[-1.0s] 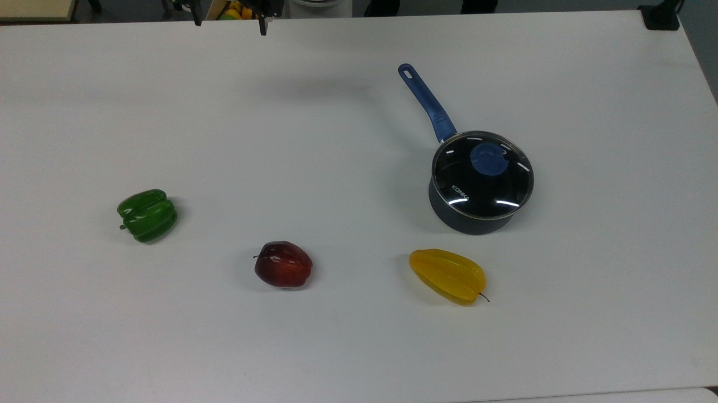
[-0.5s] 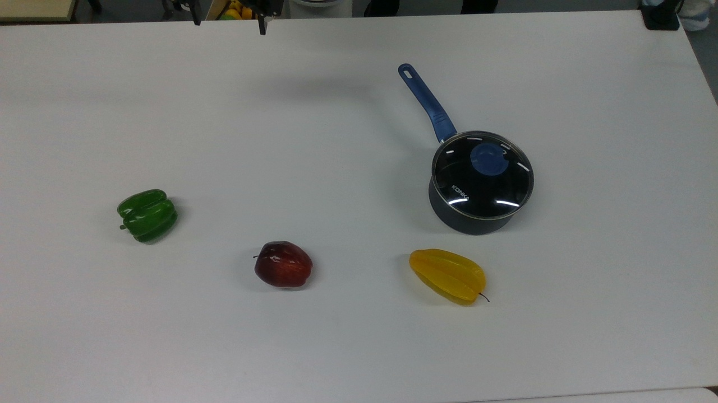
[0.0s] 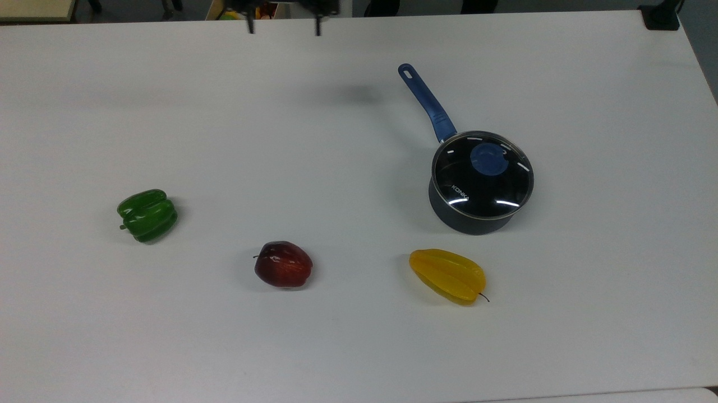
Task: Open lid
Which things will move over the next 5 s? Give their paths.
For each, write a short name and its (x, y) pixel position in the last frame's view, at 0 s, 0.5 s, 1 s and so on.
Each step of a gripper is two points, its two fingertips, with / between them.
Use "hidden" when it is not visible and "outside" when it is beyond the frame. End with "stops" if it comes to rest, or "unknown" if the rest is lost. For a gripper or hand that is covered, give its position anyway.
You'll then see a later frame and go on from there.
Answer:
glass lid with blue knob: (482, 176) (482, 176) (482, 176) (482, 176) (482, 176) (483, 176) (484, 176) (484, 175) (477, 170) (376, 167) (288, 161)
gripper: (257, 30)/(316, 32) (377, 52)/(433, 41) (424, 112)/(477, 99) (458, 147)/(508, 132) (461, 163)/(511, 151) (472, 166)/(513, 157) (474, 168)/(509, 160) (476, 168)/(509, 161) (468, 160)/(502, 154) (362, 153)/(399, 155) (268, 149)/(300, 157)

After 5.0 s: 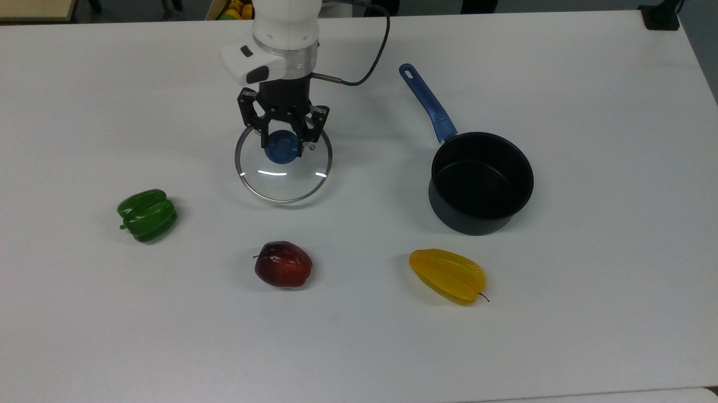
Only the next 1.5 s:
glass lid with blue knob: (284, 161) (266, 179) stops
gripper: (266, 149)/(298, 157) (250, 169)/(280, 176) (237, 167)/(279, 177) (232, 155)/(282, 167)

